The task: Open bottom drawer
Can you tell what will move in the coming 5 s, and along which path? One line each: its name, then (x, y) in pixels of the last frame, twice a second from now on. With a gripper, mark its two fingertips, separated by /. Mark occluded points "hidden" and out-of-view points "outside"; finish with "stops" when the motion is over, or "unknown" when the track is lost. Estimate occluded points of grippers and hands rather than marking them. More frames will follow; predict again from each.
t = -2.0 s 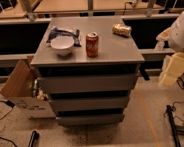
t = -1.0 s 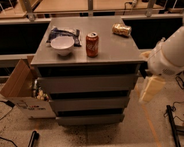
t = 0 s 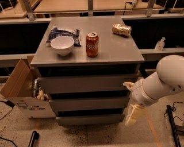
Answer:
robot gripper with cream fingers: (123, 84)/(126, 125) (112, 93)/(116, 129) (108, 100)/(113, 134) (107, 103)/(111, 136) (103, 105)/(107, 137) (103, 107)/(107, 138) (101, 113)/(107, 142) (99, 114)/(106, 142) (100, 114)/(108, 141) (104, 114)/(110, 139) (105, 113)/(111, 136)

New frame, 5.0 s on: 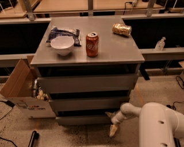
grey cabinet drawer: (90, 118) (90, 118) (90, 118) (90, 119) (90, 121) stops
robot gripper with cream fingers: (105, 113)/(111, 136) (107, 113)/(111, 132) (108, 113)/(111, 130) (107, 116)/(110, 131) (105, 121)/(108, 134) (102, 123)/(107, 140) (101, 125)/(106, 144) (102, 124)/(107, 145) (103, 117)/(110, 144) (104, 117)/(109, 140) (104, 121)/(106, 135)

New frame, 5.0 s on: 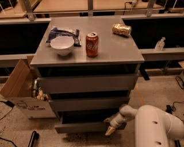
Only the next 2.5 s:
grey cabinet drawer: (90, 122) (90, 124) (91, 126) (91, 128) stops
robot gripper with cream fingers: (104, 121)/(106, 135) (102, 124)/(105, 136) (101, 128)/(104, 140) (101, 128)/(105, 143) (104, 124)/(109, 145) (107, 119)/(113, 146)

